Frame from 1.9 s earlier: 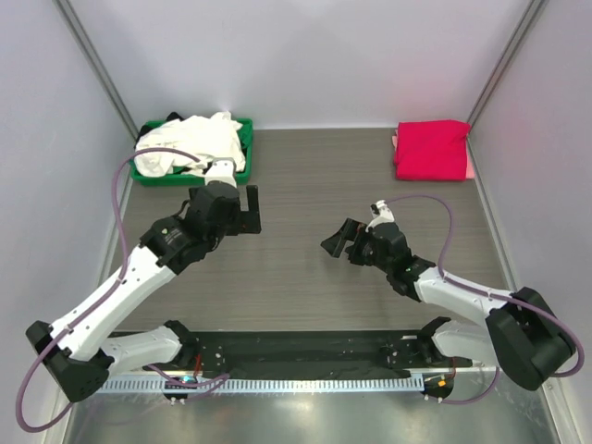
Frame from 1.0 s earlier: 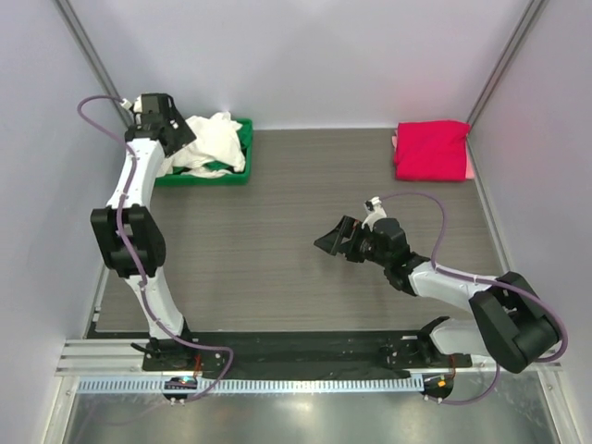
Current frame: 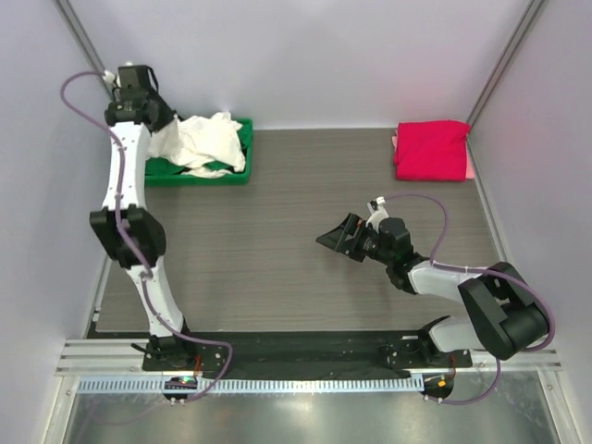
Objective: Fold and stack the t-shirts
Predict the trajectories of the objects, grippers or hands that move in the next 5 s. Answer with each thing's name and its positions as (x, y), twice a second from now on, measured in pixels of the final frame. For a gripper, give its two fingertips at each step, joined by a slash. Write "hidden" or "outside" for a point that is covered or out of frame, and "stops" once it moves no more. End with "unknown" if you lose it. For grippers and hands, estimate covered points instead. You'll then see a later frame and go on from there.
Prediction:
white t-shirt: (197, 142) (240, 227) (262, 268) (262, 268) (262, 267) (280, 261) (286, 259) (287, 259) (287, 259) (288, 242) (291, 244)
robot's left gripper: (172, 118)/(172, 118) (132, 171)/(159, 159) (169, 261)/(195, 245) (173, 254)/(197, 238) (173, 254)/(197, 239) (174, 253)/(196, 239) (194, 261)/(211, 247) (187, 256)/(204, 241) (186, 256)/(203, 240) (186, 258)/(201, 243) (210, 266)/(221, 255)
robot's right gripper: (318, 239)/(334, 246) (323, 238)/(339, 244) (319, 247)/(338, 252) (257, 279)/(282, 273) (290, 272)/(290, 272) (384, 221)/(421, 230) (279, 275)/(304, 266) (248, 296)/(264, 285) (260, 295)/(260, 295) (350, 218)/(350, 218) (387, 243)/(388, 243)

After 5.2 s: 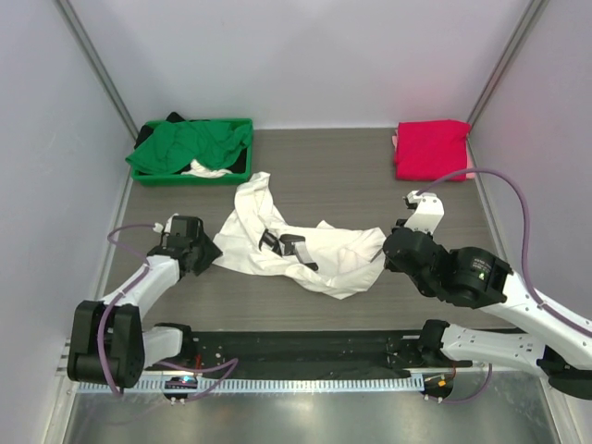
white t-shirt: (292, 245) (291, 245) (292, 246) (281, 237) (293, 233) (295, 244) (298, 262) (310, 264) (318, 275) (318, 274) (315, 264)
robot's left gripper: (208, 264)/(219, 253) (207, 255)/(213, 250) (206, 251)/(206, 251) (189, 220)/(189, 220) (141, 181)/(141, 181) (45, 157)/(46, 157) (17, 150)/(17, 149) (182, 173)/(186, 170) (173, 220)/(192, 206) (195, 252)/(207, 240) (195, 265)/(204, 253)
robot's right gripper: (387, 245)/(387, 245) (386, 247)/(386, 247) (383, 249)/(383, 249) (388, 228)/(389, 228) (447, 169)/(447, 169) (542, 147)/(542, 147) outside (398, 119)/(429, 123) (382, 184)/(416, 189) (366, 221)/(396, 227) (352, 194)/(379, 197)

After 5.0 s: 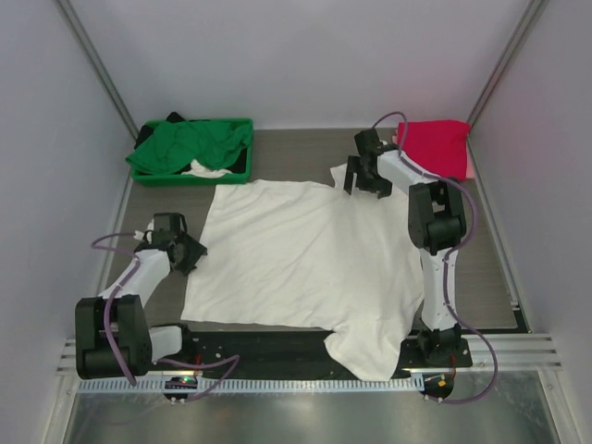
white t-shirt: (315, 264) (324, 237) (325, 236) (325, 236) (325, 236) (325, 236) (325, 235) (326, 234) (323, 228) (318, 215) (317, 215)
robot's left gripper: (195, 265)/(204, 253) (185, 253)/(194, 240) (203, 282)/(213, 270) (197, 303)/(211, 288) (193, 313)/(217, 288) (196, 310)/(211, 294) (202, 303)/(205, 300) (206, 280)/(206, 280) (200, 269)/(200, 269) (206, 259)/(206, 258) (209, 261)/(209, 261)
robot's right gripper: (352, 193)/(378, 197) (344, 171)/(370, 174) (376, 175)/(408, 184) (383, 233)/(414, 247) (378, 231)/(409, 245) (377, 234)/(407, 248) (377, 236)/(407, 250) (374, 258)/(402, 273) (368, 233)/(396, 242) (383, 214)/(413, 224) (383, 274)/(404, 286)

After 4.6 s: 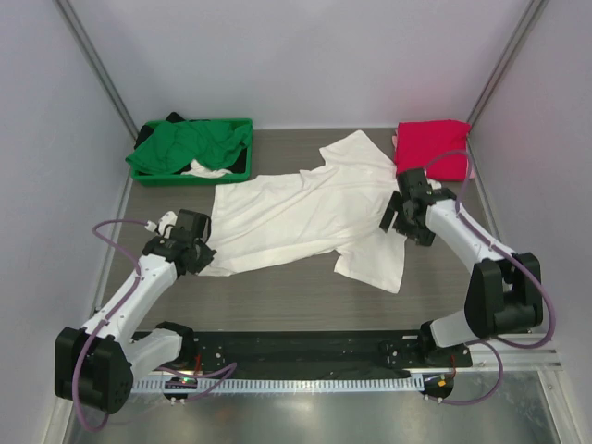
white t-shirt: (317, 215) (317, 215) (317, 215) (316, 223) (319, 239) (320, 233) (320, 227) (320, 227) (320, 227) (319, 218) (317, 205)
robot's left gripper: (207, 261)/(207, 261) (209, 261)/(209, 261) (208, 262)/(209, 262) (204, 268)/(204, 268) (203, 290)/(204, 290) (209, 267)/(209, 267) (203, 250)/(208, 247) (191, 266)/(215, 247) (198, 294)/(216, 272) (207, 280)/(214, 269) (194, 236)/(195, 235)
robot's right gripper: (388, 232)/(416, 243) (383, 277)/(397, 286) (390, 275)/(390, 275) (417, 260)/(417, 260) (421, 279)/(421, 279) (409, 249)/(409, 249) (399, 218)/(404, 220) (398, 235)/(419, 246) (398, 273)/(414, 287) (412, 273)/(422, 282) (432, 219)/(433, 220)

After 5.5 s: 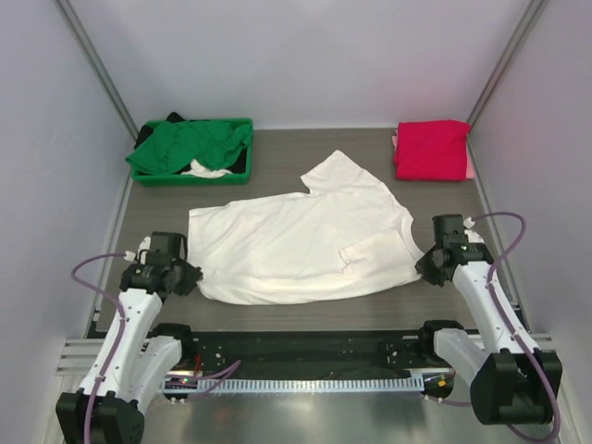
robot's left gripper: (196, 282)/(199, 277) (180, 279)/(198, 252) (211, 279)/(233, 261) (213, 285)/(235, 268) (191, 232)/(221, 217) (162, 245)/(196, 232) (163, 246)/(197, 233) (168, 246)/(201, 234) (176, 206)/(198, 196) (187, 213)/(201, 207) (195, 212)/(201, 209)
robot's right gripper: (420, 272)/(424, 276) (406, 241)/(430, 265) (368, 244)/(393, 258) (381, 259)/(405, 277) (363, 189)/(391, 201) (341, 155)/(367, 159) (336, 158)/(359, 160) (344, 158)/(345, 158) stops

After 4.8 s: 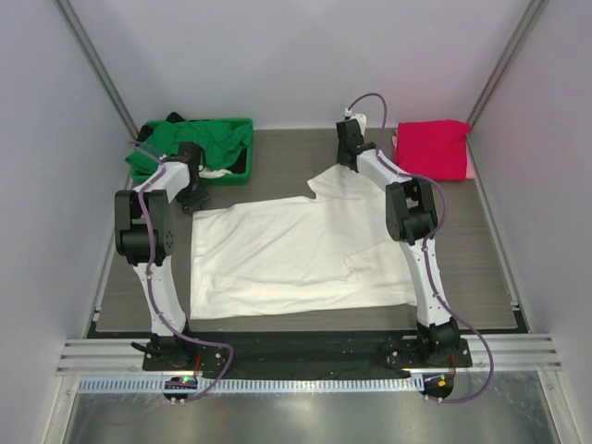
white t-shirt: (314, 251) (314, 251) (314, 251) (314, 251) (314, 252) (314, 261) (317, 267) (317, 268) (317, 269) (313, 260) (304, 234)
robot's left gripper: (191, 213)/(202, 209) (189, 216)/(205, 209) (197, 216)/(204, 214) (199, 213)/(200, 213) (197, 212)/(197, 212) (194, 227)/(194, 227) (196, 237)/(196, 237) (181, 261)/(202, 246) (206, 242)/(228, 232) (215, 266)/(237, 259) (228, 276)/(247, 269)
robot's right gripper: (346, 160)/(346, 160) (346, 160)/(346, 160) (346, 160)/(346, 160) (347, 163)/(348, 163) (360, 173)/(361, 173) (387, 205)/(388, 205) (410, 219)/(411, 219) (417, 233)/(435, 247) (369, 229)/(388, 241) (358, 240)/(376, 255) (337, 182)/(353, 196)

